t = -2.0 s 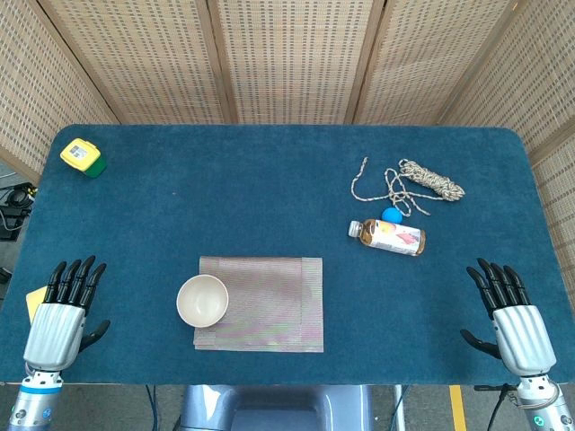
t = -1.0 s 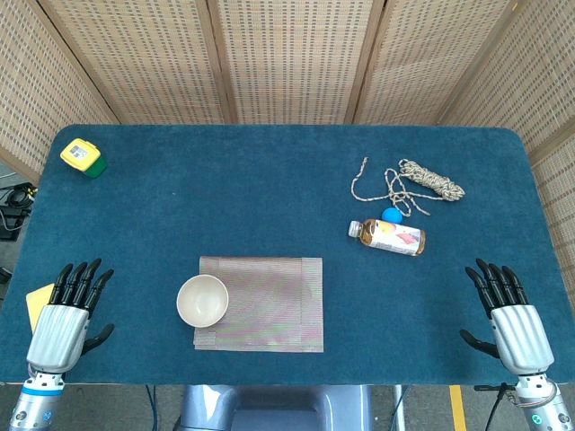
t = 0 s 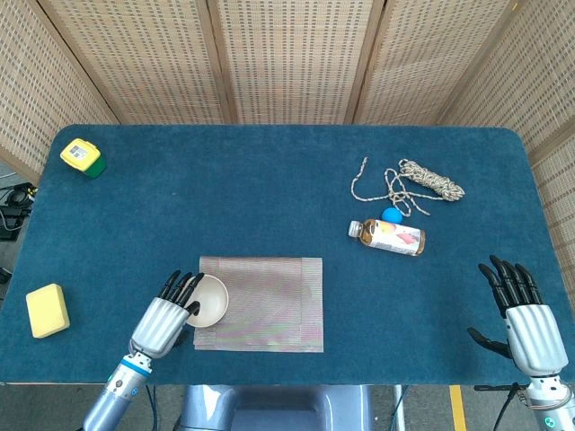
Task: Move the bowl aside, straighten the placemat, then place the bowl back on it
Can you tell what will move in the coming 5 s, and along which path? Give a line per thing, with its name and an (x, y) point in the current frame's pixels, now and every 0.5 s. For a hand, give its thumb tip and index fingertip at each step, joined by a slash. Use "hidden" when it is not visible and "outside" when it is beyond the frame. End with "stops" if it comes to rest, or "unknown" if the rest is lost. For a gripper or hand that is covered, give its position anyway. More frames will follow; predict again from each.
cream bowl: (202, 301) (204, 299) (163, 280) (110, 264) (107, 266) (96, 266) stops
left robot hand: (187, 333)/(197, 312) (193, 325)/(198, 316) (157, 307)/(158, 301) (111, 292)/(109, 286) (102, 297)/(102, 279) (105, 299)/(106, 251) (149, 326)/(161, 281) (182, 345)/(200, 300) (191, 349)/(211, 305) (194, 347)/(214, 306) (199, 345)/(217, 305)

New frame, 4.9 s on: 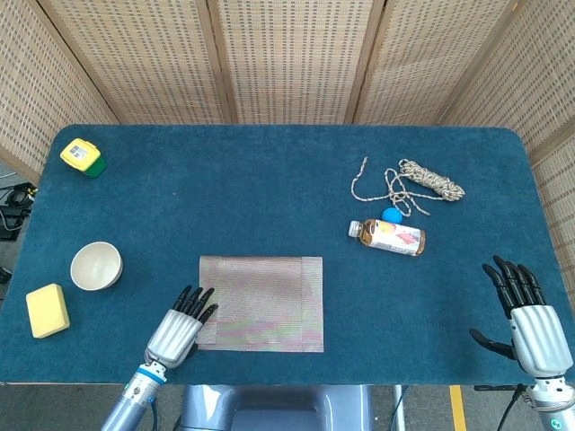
brown woven placemat: (260, 304) (261, 302) (261, 302) (261, 302) (261, 303) (259, 304) (258, 292) (258, 271) (257, 264) stops
left robot hand: (198, 346)/(217, 306) (202, 340)/(221, 302) (210, 337)/(228, 302) (212, 333)/(220, 316) (208, 330)/(213, 320) (199, 300)/(202, 290) (198, 255)/(199, 246) (206, 238)/(208, 195) (201, 238)/(202, 180) (162, 271)/(161, 211) (118, 311)/(112, 249)
right robot hand: (470, 330)/(483, 265) (471, 330)/(483, 265) (471, 330)/(484, 265) (471, 330)/(484, 265) (469, 330)/(481, 266) (473, 328)/(487, 262) (478, 322)/(491, 258) (482, 324)/(496, 260) (481, 328)/(493, 264) (473, 332)/(483, 268) (456, 339)/(459, 277)

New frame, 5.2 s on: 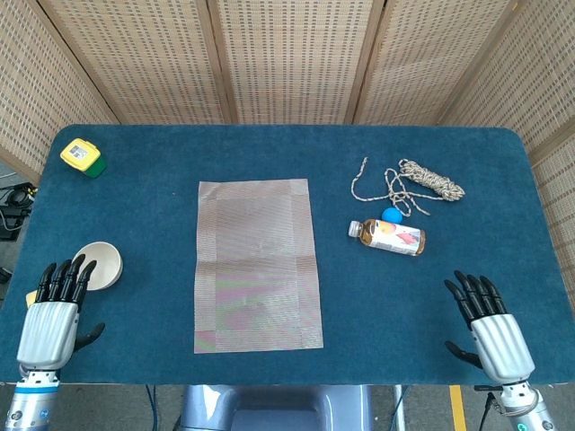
right robot hand: (447, 343)/(446, 281) (366, 374)/(342, 319) (330, 372)/(308, 319) (319, 366)/(298, 313) (312, 361)/(294, 306) (307, 353)/(291, 302) (303, 344)/(289, 299) (305, 339)/(292, 300) (304, 336)/(299, 318) (303, 332)/(299, 321) (305, 333)/(302, 325)

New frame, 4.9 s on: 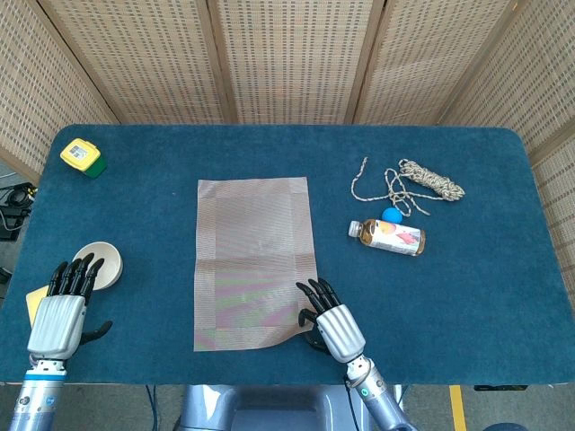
brown woven placemat: (256, 264) (257, 264) (276, 270) (307, 277) (326, 291) stops
left robot hand: (111, 322)/(103, 260) (111, 322)/(103, 260) (113, 323)/(106, 260) (113, 323)/(106, 260) (113, 323)/(107, 260) (125, 323)/(123, 260) (156, 315)/(166, 259) (186, 310)/(202, 275) (203, 309)/(218, 285) (221, 305)/(233, 289) (231, 305)/(242, 289)
right robot hand: (304, 333)/(301, 325) (309, 335)/(305, 326) (349, 319)/(346, 309) (399, 284)/(396, 272) (427, 261)/(426, 235) (439, 287)/(449, 229) (446, 316)/(462, 256) (447, 318)/(464, 258) stops

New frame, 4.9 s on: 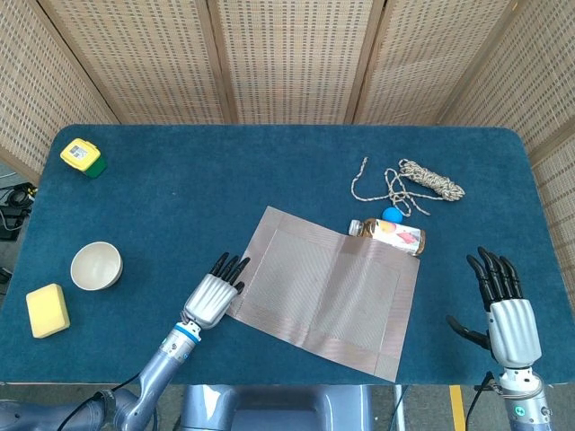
brown woven placemat: (323, 291) (326, 291) (323, 291) (315, 293) (300, 298) (292, 308) (286, 315) stops
left robot hand: (230, 305)/(242, 288) (236, 304)/(244, 293) (229, 304)/(237, 291) (218, 305)/(225, 293) (208, 319)/(214, 308) (203, 347)/(211, 337) (200, 365)/(210, 356) (197, 365)/(218, 343) (177, 358)/(208, 313) (153, 347)/(176, 291) (138, 335)/(152, 276)
right robot hand: (448, 317)/(468, 257) (447, 318)/(467, 257) (447, 318)/(468, 257) (448, 319)/(468, 258) (448, 320)/(467, 259) (447, 320)/(467, 259) (447, 320)/(466, 260) (446, 320)/(465, 260) (443, 323)/(460, 262) (438, 327)/(450, 265) (430, 331)/(436, 270)

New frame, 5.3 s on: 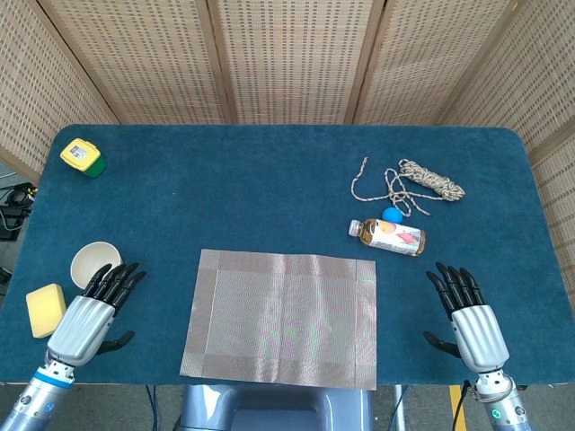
cream bowl: (96, 266) (96, 266) (96, 266) (96, 266) (102, 266) (130, 266) (190, 279) (243, 300) (266, 310) (270, 311) (270, 312)
left robot hand: (133, 333)/(145, 273) (100, 317)/(107, 257) (72, 310)/(76, 273) (98, 298)/(98, 279) (99, 294)/(98, 288) (122, 294)/(122, 288) (176, 304)/(178, 298) (225, 322)/(229, 316) (242, 332)/(258, 309) (212, 325)/(231, 282) (171, 313)/(182, 257)
right robot hand: (425, 333)/(428, 273) (426, 334)/(429, 273) (425, 335)/(428, 274) (426, 334)/(430, 274) (427, 334)/(431, 273) (428, 333)/(434, 272) (431, 332)/(437, 271) (432, 330)/(440, 269) (434, 330)/(442, 268) (433, 332)/(440, 270) (431, 334)/(437, 273)

